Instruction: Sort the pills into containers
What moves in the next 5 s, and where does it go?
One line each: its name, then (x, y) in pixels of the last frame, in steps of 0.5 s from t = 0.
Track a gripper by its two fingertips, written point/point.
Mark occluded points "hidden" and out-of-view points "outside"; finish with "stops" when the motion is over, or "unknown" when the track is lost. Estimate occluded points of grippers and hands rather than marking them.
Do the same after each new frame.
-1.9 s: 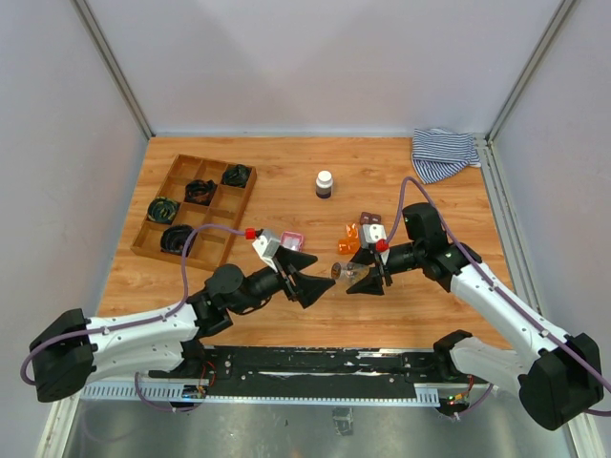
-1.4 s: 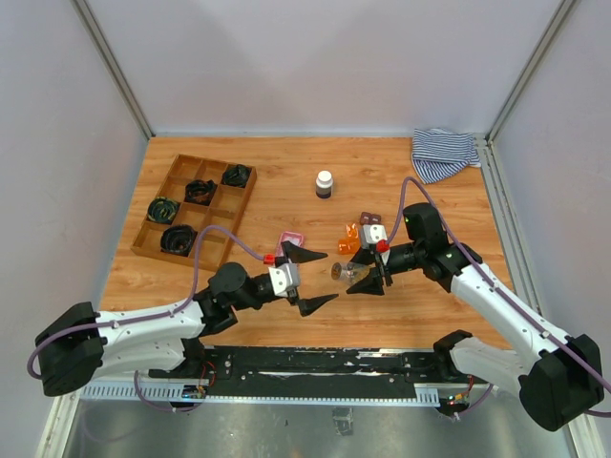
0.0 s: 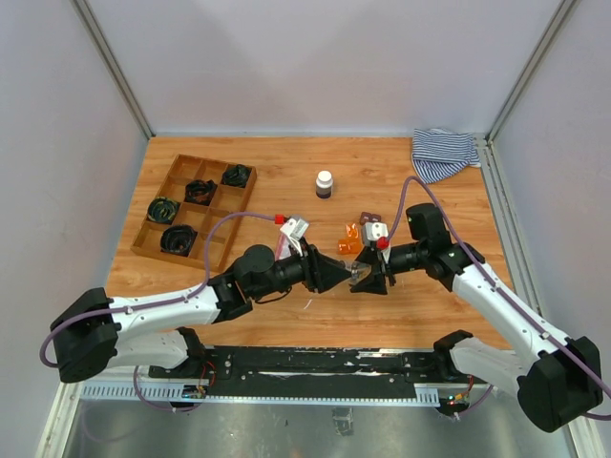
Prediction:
robot's left gripper: (343, 266)/(351, 271) (338, 260)/(354, 264) (318, 268)/(335, 281) (317, 269)/(329, 300) (314, 265)/(325, 302) (318, 264)/(329, 302) (321, 262)/(331, 301) (331, 252)/(337, 291) (341, 252)/(346, 285) (343, 261)/(346, 277) (342, 261)/(346, 271)

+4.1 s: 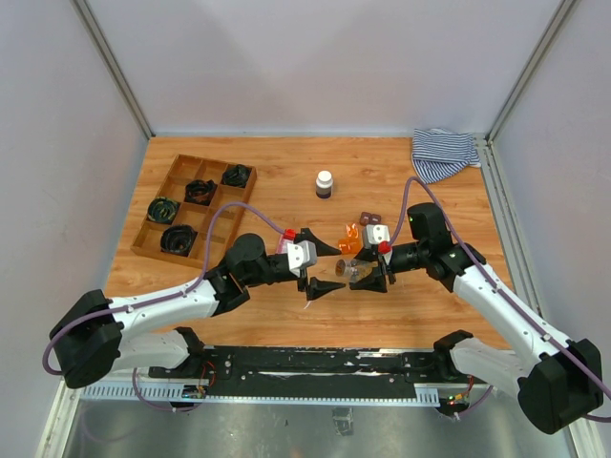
robot's left gripper: (341, 253)/(346, 284) (344, 265)/(346, 274) (341, 260)/(347, 267) (339, 260)/(350, 262) (329, 251)/(348, 254) (326, 252)/(342, 282) (335, 246)/(345, 279) (341, 252)/(346, 272) (345, 258)/(348, 272) (344, 255)/(352, 258) (333, 247)/(355, 247)

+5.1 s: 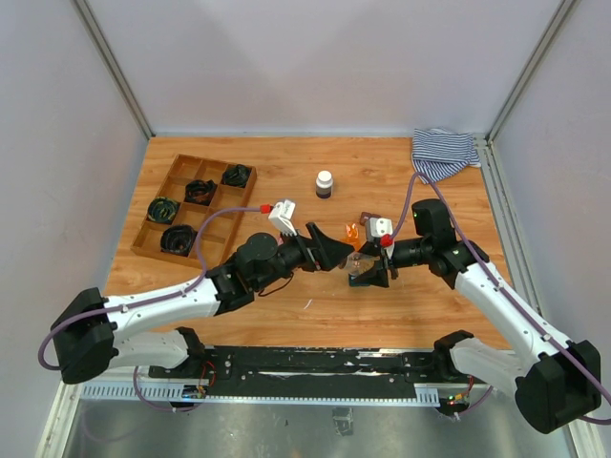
robot's left gripper: (331, 245)/(352, 245) (323, 242)/(343, 261) (332, 243)/(343, 278) (340, 246)/(349, 272) (345, 253)/(349, 267) (346, 254)/(353, 261) (337, 250)/(358, 254) (323, 249)/(346, 268) (330, 247)/(341, 282) (347, 248)/(351, 273) (349, 255)/(351, 269)

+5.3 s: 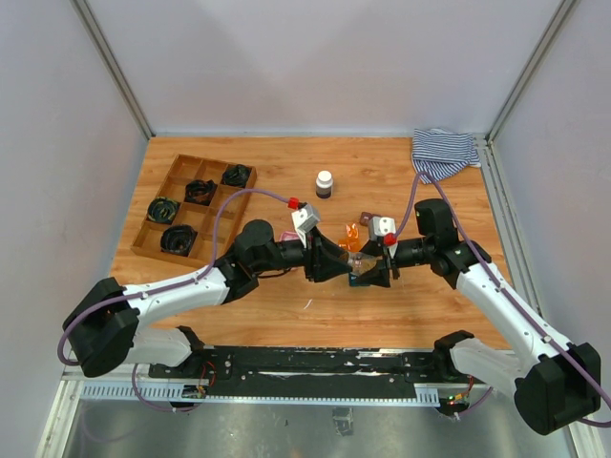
robot's left gripper: (348, 255)/(352, 266) (343, 256)/(350, 259) (343, 257)/(350, 259) (339, 249)/(355, 252) (328, 239)/(345, 258) (339, 250)/(341, 290) (348, 249)/(349, 273) (346, 244)/(348, 271) (346, 253)/(348, 269) (346, 255)/(352, 265) (342, 256)/(349, 258)

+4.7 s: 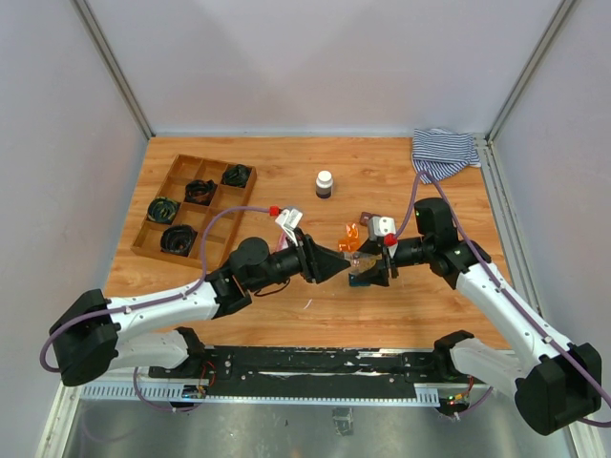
small gold bottle cap: (343, 259) (343, 259) (342, 260) (341, 260) (341, 260) (342, 260) (343, 258) (345, 255) (343, 253) (331, 245) (318, 256)
robot's left gripper: (342, 255)/(349, 259) (340, 254)/(351, 256) (332, 247)/(350, 251) (327, 250)/(341, 281) (337, 243)/(345, 276) (344, 250)/(347, 269) (344, 253)/(348, 266) (342, 252)/(350, 257) (340, 252)/(348, 252) (332, 243)/(340, 241) (310, 256)/(321, 254)

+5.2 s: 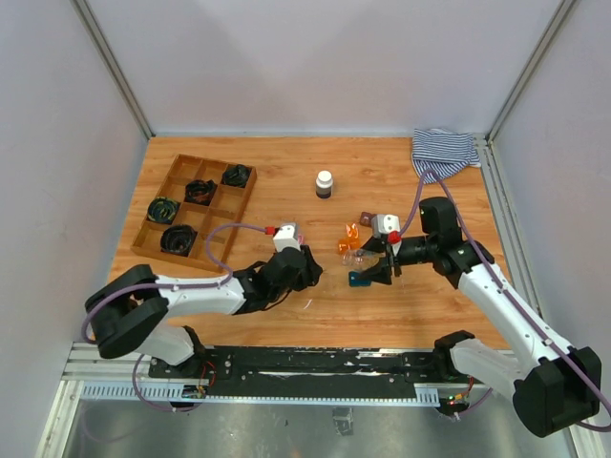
clear pill bottle: (359, 260) (364, 253) (386, 224) (430, 168) (463, 124) (411, 176) (387, 212) (393, 201) (387, 213) (379, 235) (376, 239)
robot's left gripper: (309, 267)/(321, 267) (307, 264)/(324, 264) (305, 256)/(328, 255) (299, 261)/(319, 270) (297, 258)/(314, 271) (300, 259)/(317, 274) (295, 265)/(312, 281) stops
robot's right gripper: (355, 275)/(354, 255) (359, 270)/(359, 251) (367, 256)/(370, 238) (407, 155)/(420, 146) (432, 128)/(440, 109) (390, 186)/(396, 168) (374, 230)/(374, 215) (382, 204)/(385, 189) (378, 230)/(380, 210) (376, 249)/(374, 230) (376, 251)/(374, 234)

